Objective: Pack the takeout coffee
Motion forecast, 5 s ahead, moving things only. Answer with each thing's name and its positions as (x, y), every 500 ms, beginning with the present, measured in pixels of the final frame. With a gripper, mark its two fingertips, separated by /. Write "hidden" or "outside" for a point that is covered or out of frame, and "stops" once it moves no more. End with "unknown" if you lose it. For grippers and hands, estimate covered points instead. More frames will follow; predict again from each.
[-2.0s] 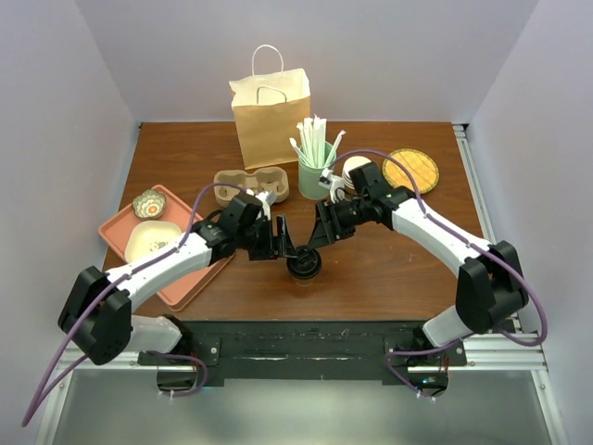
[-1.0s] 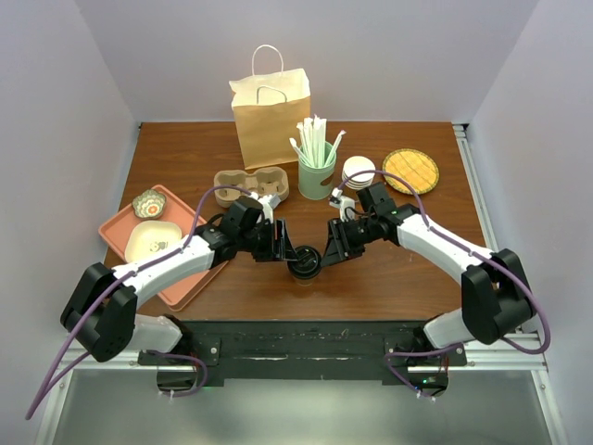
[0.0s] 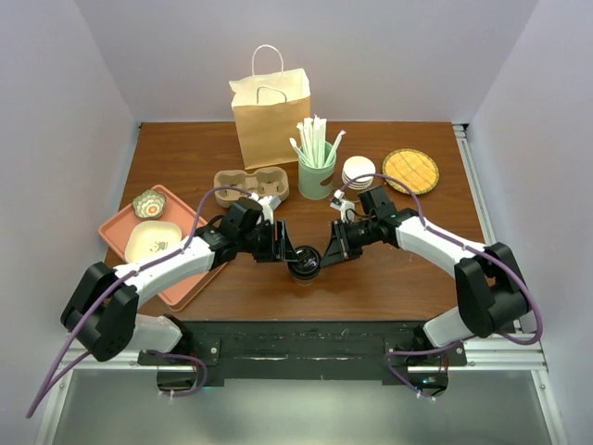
coffee cup with black lid: (304, 265) (305, 265) (306, 265) (307, 265) (307, 265) (308, 265) (308, 265) (308, 265) (308, 265) (319, 260) (355, 243)
robot's left gripper: (284, 259)/(296, 258) (284, 259)/(297, 259) (285, 258)/(298, 258) (286, 258)/(298, 258) (287, 259)/(299, 258) (287, 259)/(299, 258) (283, 256)/(301, 253) (251, 243)/(280, 237) (217, 248)/(247, 239) stops
robot's right gripper: (322, 266)/(322, 266) (321, 265)/(324, 265) (321, 236)/(325, 235) (320, 250)/(325, 250) (321, 252)/(323, 252) (322, 251)/(324, 251) (325, 234)/(338, 232) (304, 254)/(330, 242) (291, 264)/(319, 249) (301, 260)/(327, 249) (348, 235)/(375, 230)

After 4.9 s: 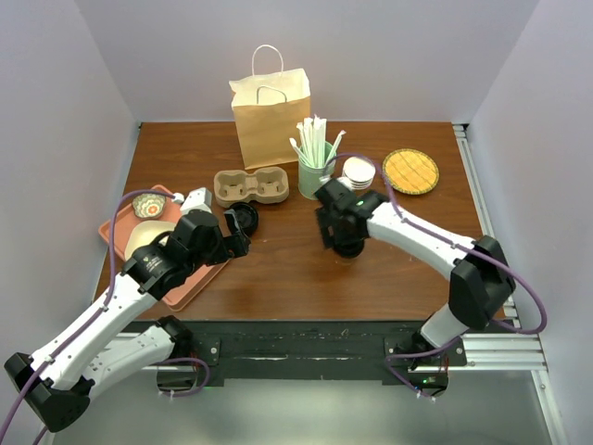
coffee cup with black lid: (347, 244) (406, 234) stops
brown paper bag: (271, 119) (271, 119) (271, 119) (271, 119) (271, 119) (271, 119) (271, 119) (271, 118) (271, 110) (262, 94) (261, 92)
robot's left gripper: (216, 249)/(247, 241) (214, 246)/(246, 238) (213, 245)/(245, 238) (219, 216)/(252, 208) (200, 157)/(232, 144) (227, 97)/(254, 90) (213, 77)/(237, 72) (222, 98)/(241, 94) (233, 82)/(233, 82) (233, 62)/(233, 62) (214, 41)/(214, 41)
robot's right gripper: (333, 243)/(360, 235) (393, 224)/(421, 226) (389, 224)/(420, 228) (393, 218)/(427, 223) (370, 207)/(404, 210) (364, 219)/(396, 220) (353, 207)/(385, 210) (349, 204)/(381, 207) (350, 202)/(381, 206) (349, 182)/(382, 185) (348, 169)/(380, 166)

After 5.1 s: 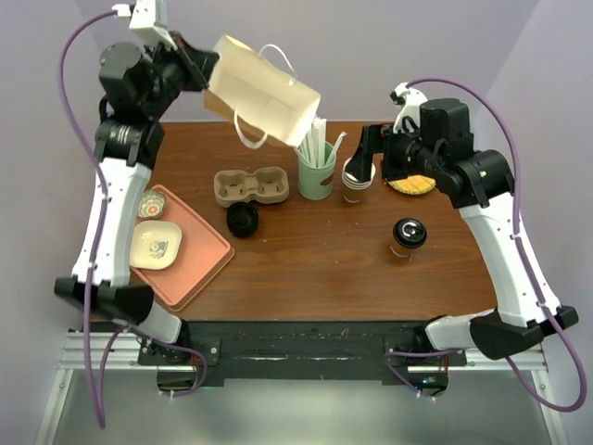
brown paper bag: (262, 93) (289, 191) (314, 260) (317, 265) (317, 265) (320, 264) (324, 258) (330, 254) (335, 252) stops
robot's left gripper: (216, 53)/(216, 53) (273, 162)/(273, 162) (298, 203)/(302, 206) (263, 164)/(292, 171) (210, 201)/(242, 198) (198, 203)/(231, 197) (207, 182)/(235, 174) (228, 176)/(251, 172) (233, 176)/(255, 173) (239, 183)/(258, 181) (242, 182)/(258, 180)
robot's right gripper: (348, 167)/(381, 163) (383, 185)/(416, 173) (365, 204)/(397, 203) (352, 198)/(381, 198) (311, 210)/(340, 202) (334, 203)/(338, 202) (351, 203)/(351, 203) (370, 205)/(370, 205) (368, 198)/(384, 207) (387, 198)/(405, 205) (389, 199)/(408, 206)

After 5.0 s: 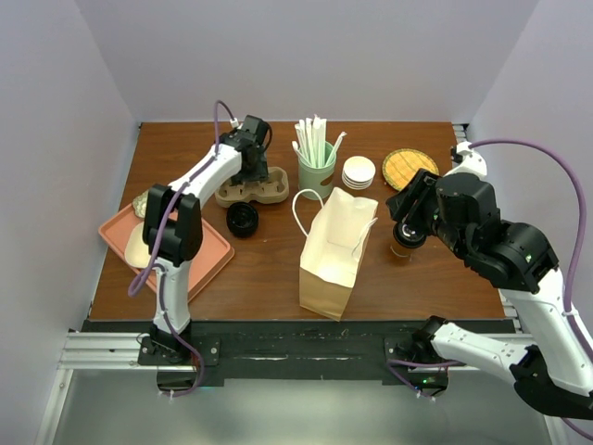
brown paper bag: (335, 252) (335, 252) (335, 252) (335, 252) (335, 252) (335, 252) (335, 252) (335, 252) (323, 242) (298, 216) (299, 203)
cardboard cup carrier: (251, 185) (251, 185) (250, 182) (250, 182) (250, 182) (249, 176) (235, 176) (223, 186) (214, 188) (211, 177) (222, 160)
robot's left gripper: (242, 182)/(258, 180) (246, 182)/(256, 181) (246, 174)/(254, 174) (241, 176)/(259, 175) (245, 177)/(254, 177) (243, 170)/(253, 170) (233, 156)/(243, 155) (213, 186)/(224, 185) (204, 189)/(216, 188) (200, 177)/(212, 176) (212, 161)/(223, 159)
robot's right gripper: (389, 199)/(408, 206) (389, 201)/(407, 207) (387, 201)/(406, 207) (387, 200)/(406, 206) (387, 201)/(405, 207) (377, 198)/(401, 202) (355, 196)/(375, 186) (313, 203)/(329, 177) (305, 181)/(305, 181) (320, 161)/(320, 161) (317, 166)/(336, 165)

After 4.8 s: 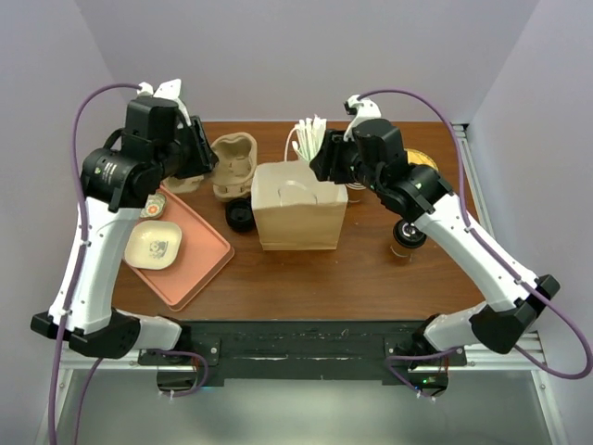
brown paper bag: (299, 204) (299, 202) (299, 200) (299, 200) (299, 200) (299, 200) (296, 200) (291, 199) stops
cardboard cup carrier: (211, 163) (243, 154) (274, 144) (284, 141) (289, 142) (289, 152) (289, 163) (289, 172) (289, 176) (290, 181) (290, 183)
robot's left gripper: (203, 161)/(215, 158) (247, 166)/(258, 162) (266, 145)/(276, 139) (276, 138)/(285, 133) (281, 141)/(290, 136) (283, 156)/(292, 151) (282, 163)/(292, 158) (283, 169)/(293, 165) (281, 172)/(292, 169) (284, 178)/(295, 176) (284, 181)/(295, 179)
robot's right gripper: (312, 163)/(329, 162) (346, 178)/(368, 176) (320, 202)/(336, 184) (301, 194)/(311, 174) (299, 183)/(300, 181) (299, 189)/(299, 189) (299, 200)/(299, 200) (302, 202)/(302, 202) (302, 200)/(313, 183) (343, 153)/(358, 152) (341, 171)/(350, 171)

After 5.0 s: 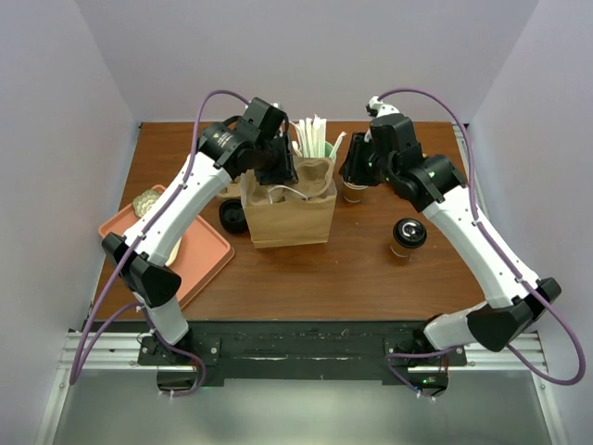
brown paper bag: (288, 201) (288, 201) (289, 201) (293, 206) (298, 214) (298, 217) (299, 218) (300, 219) (300, 219) (303, 215) (308, 220)
cardboard cup carrier: (290, 183) (290, 183) (289, 180) (292, 182) (298, 193) (298, 199) hidden hidden hidden hidden hidden
robot's left gripper: (284, 181)/(295, 179) (283, 180)/(294, 179) (281, 179)/(292, 177) (283, 177)/(294, 175) (290, 192)/(302, 191) (287, 199)/(299, 198) (289, 188)/(310, 186) (283, 184)/(305, 183) (245, 196)/(267, 195) (264, 200)/(264, 200) (270, 205)/(270, 205)
robot's right gripper: (341, 171)/(350, 171) (333, 178)/(342, 178) (335, 185)/(335, 185) (343, 194)/(343, 194) (345, 201)/(345, 201) (345, 200)/(345, 200) (347, 202)/(347, 202) (347, 202)/(350, 202) (344, 183)/(362, 185) (346, 197)/(346, 197) (354, 207)/(354, 207)

